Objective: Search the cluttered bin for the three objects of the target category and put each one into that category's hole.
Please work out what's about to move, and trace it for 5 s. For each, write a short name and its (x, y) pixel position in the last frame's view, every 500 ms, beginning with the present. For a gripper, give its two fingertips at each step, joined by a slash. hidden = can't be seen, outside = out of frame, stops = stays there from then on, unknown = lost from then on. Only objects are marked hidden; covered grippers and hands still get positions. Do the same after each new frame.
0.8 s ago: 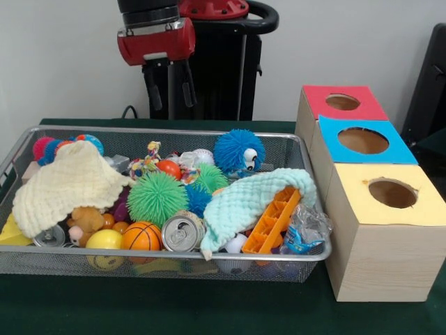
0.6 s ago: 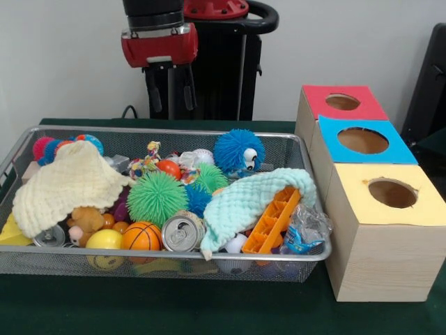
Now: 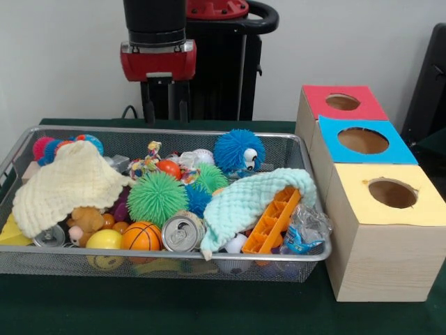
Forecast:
gripper: (179, 123)/(153, 125) (161, 140)/(135, 141) (155, 150)/(129, 150) (148, 159)/(122, 160) (140, 161)/(115, 162) (139, 164)/(114, 165) (139, 165)/(113, 166) (152, 170)/(126, 171) (187, 173)/(162, 175) (214, 181)/(190, 185) (209, 185)/(186, 187)

